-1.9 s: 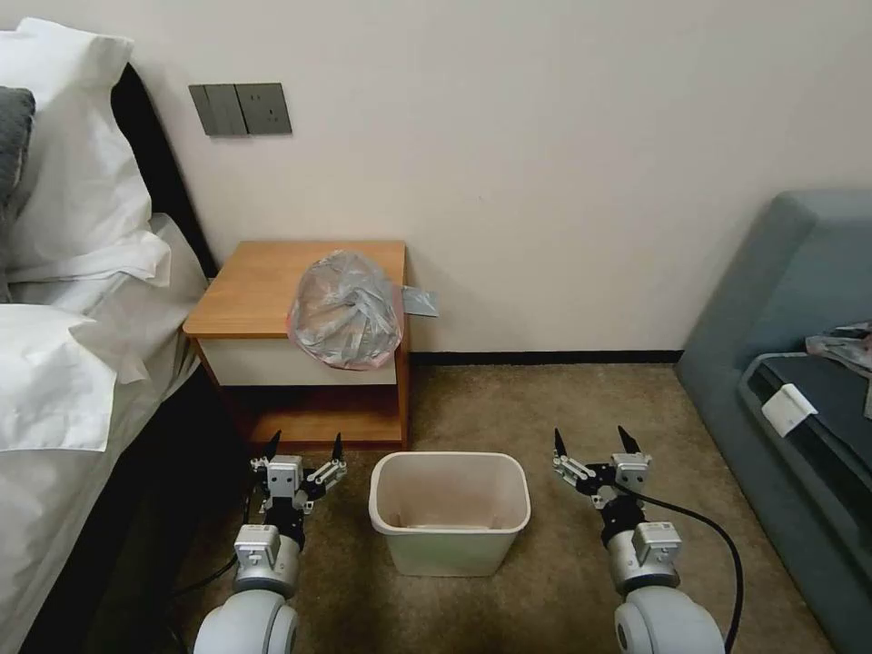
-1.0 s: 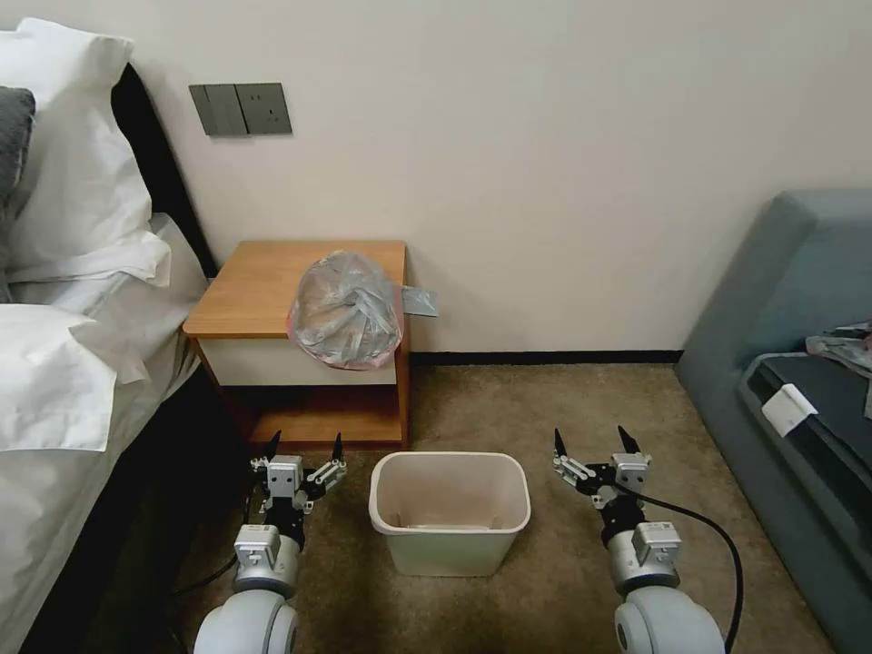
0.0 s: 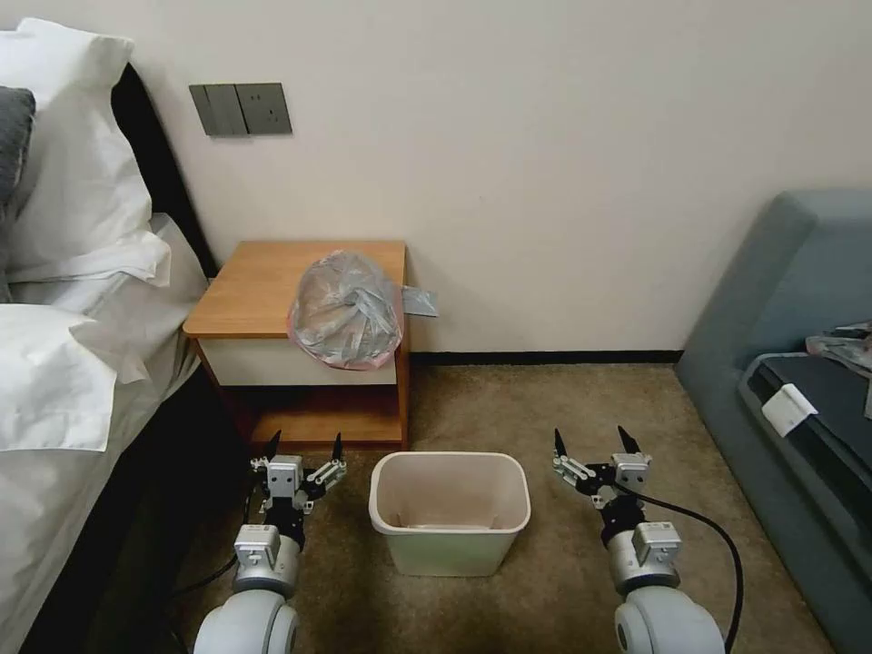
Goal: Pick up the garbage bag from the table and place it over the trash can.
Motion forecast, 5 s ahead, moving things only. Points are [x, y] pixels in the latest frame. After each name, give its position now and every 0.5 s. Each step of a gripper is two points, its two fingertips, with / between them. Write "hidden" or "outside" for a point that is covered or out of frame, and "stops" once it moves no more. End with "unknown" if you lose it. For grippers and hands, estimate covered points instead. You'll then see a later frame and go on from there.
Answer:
gray plastic garbage bag: [349, 309] [349, 309] [349, 309] [349, 309] [349, 309] [349, 309] [349, 309] [348, 321] [347, 333] [346, 375] [367, 451]
robot's left gripper: [281, 430]/[342, 432] [244, 423]/[319, 422] [219, 416]/[302, 413] [215, 423]/[298, 419] [218, 426]/[300, 422] [212, 427]/[295, 420] [211, 428]/[293, 420] [211, 430]/[293, 421] [209, 430]/[292, 422] [212, 430]/[296, 422] [210, 422]/[295, 416]
robot's right gripper: [619, 429]/[557, 432] [656, 414]/[581, 413] [670, 420]/[592, 416] [607, 399]/[551, 394] [524, 350]/[492, 329] [450, 337]/[438, 303] [427, 323]/[419, 287] [416, 310]/[411, 292] [420, 300]/[420, 299] [415, 346]/[415, 346] [425, 435]/[424, 435]

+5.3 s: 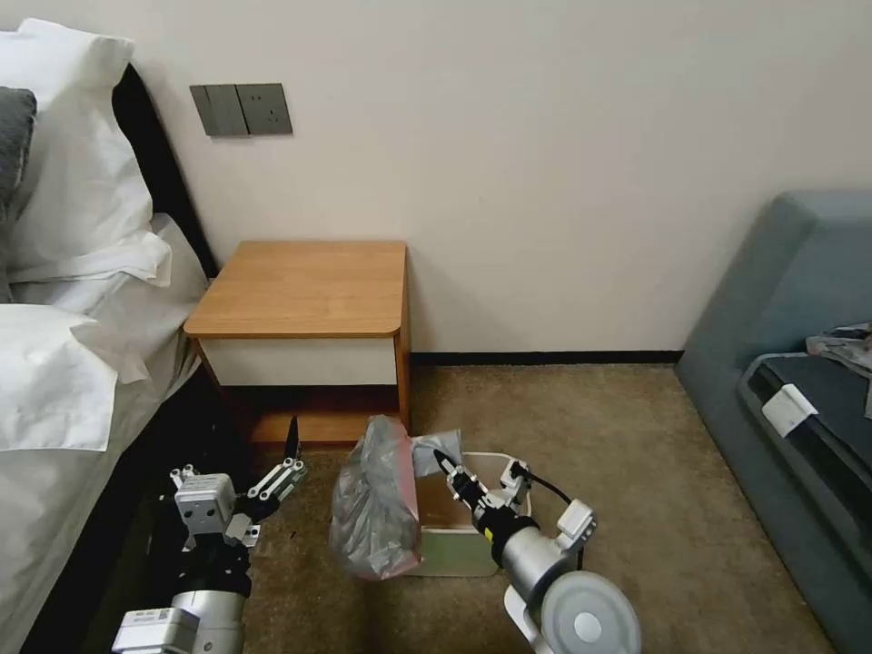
gray plastic garbage bag: [380, 497] [387, 504] [387, 505] [388, 504] [389, 504] [390, 504] [392, 504] [400, 504] [407, 504] [411, 505] [416, 507]
robot's left gripper: [213, 422]/[297, 416] [216, 423]/[299, 418] [222, 424]/[304, 419] [246, 433]/[323, 432] [272, 466]/[340, 463] [300, 485]/[352, 479] [320, 482]/[362, 479] [341, 478]/[378, 477] [350, 476]/[386, 475] [355, 468]/[385, 466] [364, 472]/[394, 472]
robot's right gripper: [434, 453]/[434, 453] [461, 468]/[450, 461] [495, 487]/[461, 468] [519, 476]/[478, 451] [526, 476]/[484, 451] [530, 481]/[487, 457] [533, 486]/[490, 461] [530, 495]/[486, 469] [535, 495]/[491, 468] [536, 509]/[490, 482] [533, 509]/[488, 483]

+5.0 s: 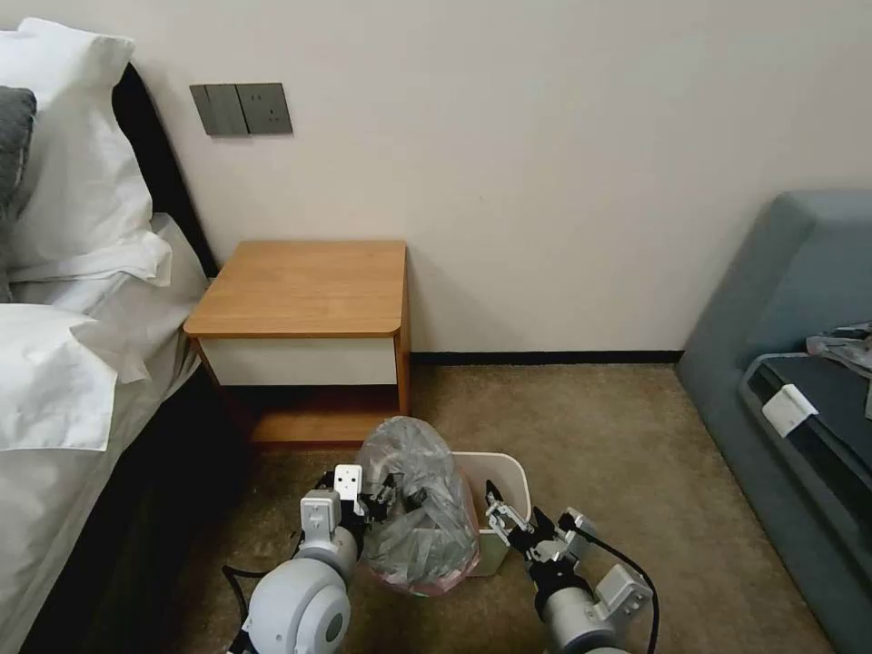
gray plastic garbage bag: [416, 507] [418, 507] [420, 508] [416, 499] [409, 482] [407, 484] [405, 485] [405, 486] [410, 482] [416, 474] [422, 465]
cream plastic trash can: [450, 512] [450, 512] [450, 512] [448, 499] [446, 477] [448, 482] [447, 481] [446, 478] [443, 474] [440, 467] [437, 461]
robot's left gripper: [364, 472]/[394, 472] [367, 471]/[393, 471] [375, 480]/[396, 479] [380, 481]/[387, 481] [375, 448]/[378, 448] [374, 444]/[377, 444] [371, 447]/[374, 447] [369, 450]/[372, 450] [365, 455]/[368, 455] stops
robot's right gripper: [533, 509]/[488, 483] [533, 509]/[487, 484] [531, 504]/[485, 479] [534, 492]/[488, 468] [523, 449]/[473, 438] [471, 444]/[425, 445] [442, 453]/[411, 447] [423, 452]/[415, 451] [437, 434]/[437, 434] [487, 400]/[486, 400] [506, 393]/[505, 393]

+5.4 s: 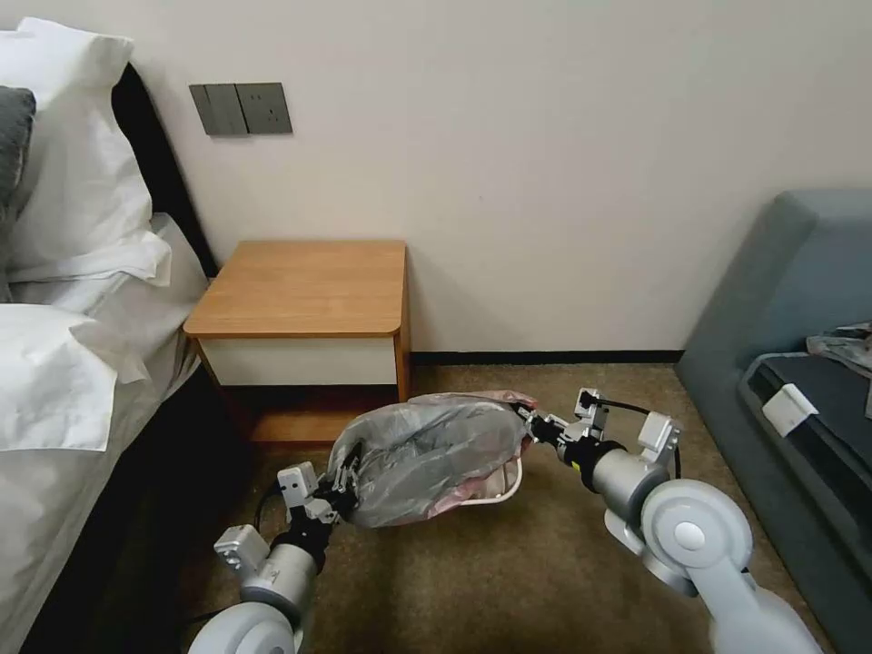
gray plastic garbage bag: [426, 458] [418, 453] [410, 448] [404, 444] [402, 440] [404, 437] [407, 435] [405, 430] [403, 426] [400, 423] [397, 419]
cream plastic trash can: [435, 455] [427, 452] [420, 448] [414, 441] [411, 436] [412, 435] [413, 436] [413, 434] [411, 431] [408, 428] [405, 424]
robot's left gripper: [355, 442]/[358, 441] [352, 438]/[354, 437] [343, 440]/[345, 439] [334, 439]/[337, 438] [331, 431]/[334, 430] [329, 421]/[333, 420] [329, 414]/[333, 413] [329, 412]/[332, 412] [328, 417]/[331, 416] [319, 415]/[322, 414] [317, 413]/[320, 411]
robot's right gripper: [512, 403]/[512, 403] [505, 406]/[501, 404] [526, 410]/[500, 396] [503, 447]/[475, 409] [466, 458]/[437, 416] [476, 455]/[442, 418] [468, 452]/[434, 416] [457, 440]/[439, 423] [446, 440]/[446, 439] [450, 463]/[450, 463] [463, 455]/[463, 455]

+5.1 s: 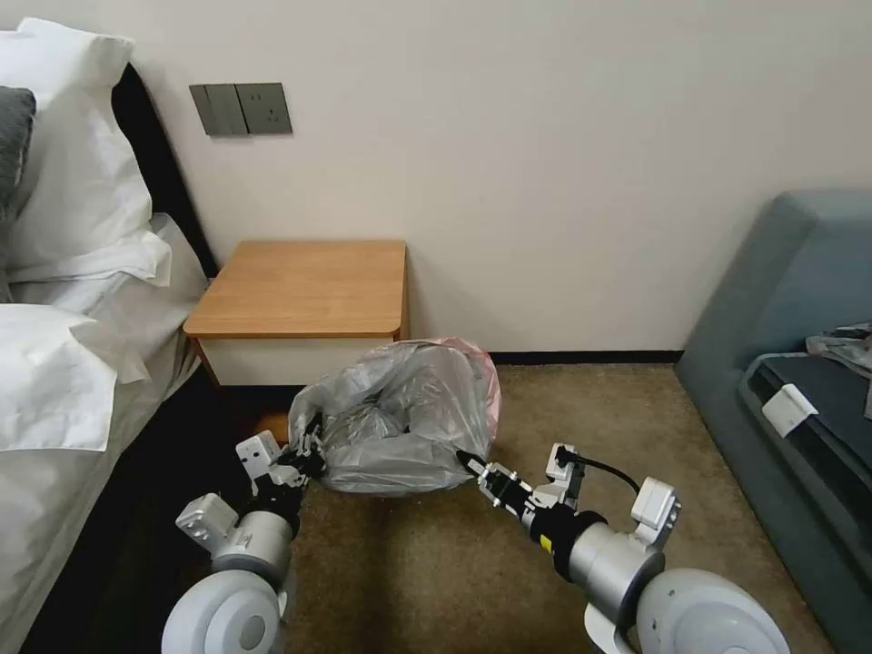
gray plastic garbage bag: [396, 418] [393, 417] [389, 416] [388, 411] [391, 410] [397, 413] [405, 416] [412, 416] [411, 412] [402, 415] [399, 437]
robot's left gripper: [317, 412]/[319, 411] [309, 412]/[312, 410] [309, 419]/[311, 418] [311, 412]/[314, 411] [320, 412]/[323, 411] [322, 415]/[325, 413] [335, 419]/[337, 418] [337, 410]/[339, 409] [335, 410]/[337, 409] stops
robot's right gripper: [463, 458]/[459, 455] [506, 472]/[477, 458] [503, 372]/[462, 366] [491, 367]/[457, 352] [482, 357]/[465, 346] [478, 352]/[478, 352] [491, 347]/[491, 347] [500, 375]/[500, 375] [505, 378]/[500, 375] [538, 375]/[512, 363] [463, 357]/[422, 396]

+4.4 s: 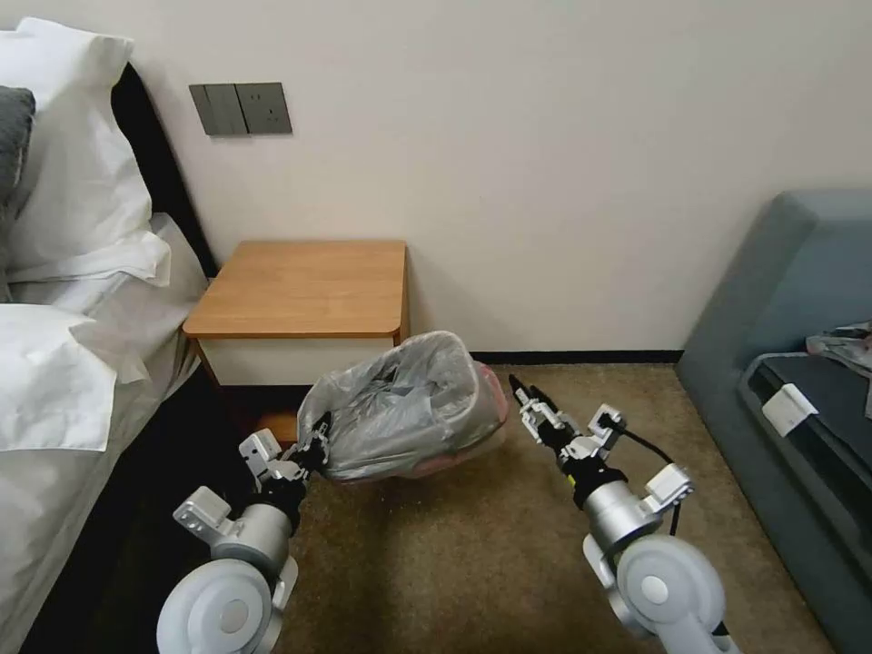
gray plastic garbage bag: [403, 409] [399, 434] [396, 443] [393, 443] [399, 445] [408, 448] [417, 450] [422, 451] [422, 449] [414, 445] [409, 444]
cream plastic trash can: [410, 409] [404, 433] [400, 445] [398, 447] [402, 449] [410, 452] [418, 455] [423, 456] [422, 454] [416, 449] [411, 447]
robot's left gripper: [326, 413]/[328, 411] [326, 416]/[329, 415] [328, 406]/[331, 407] [324, 392]/[327, 392] [332, 395]/[336, 396] [339, 394]/[343, 396] [345, 396]/[349, 397] [349, 398]/[353, 399] [349, 399]/[353, 400] [331, 396]/[335, 397] [331, 415]/[335, 415]
robot's right gripper: [532, 389]/[511, 378] [482, 348]/[436, 380] [394, 413]/[380, 444] [386, 445]/[386, 446] [377, 436]/[377, 436] [380, 435]/[380, 436] [385, 437]/[385, 437] [388, 433]/[388, 433] [393, 433]/[392, 433] [387, 445]/[387, 445] [387, 442]/[387, 443]

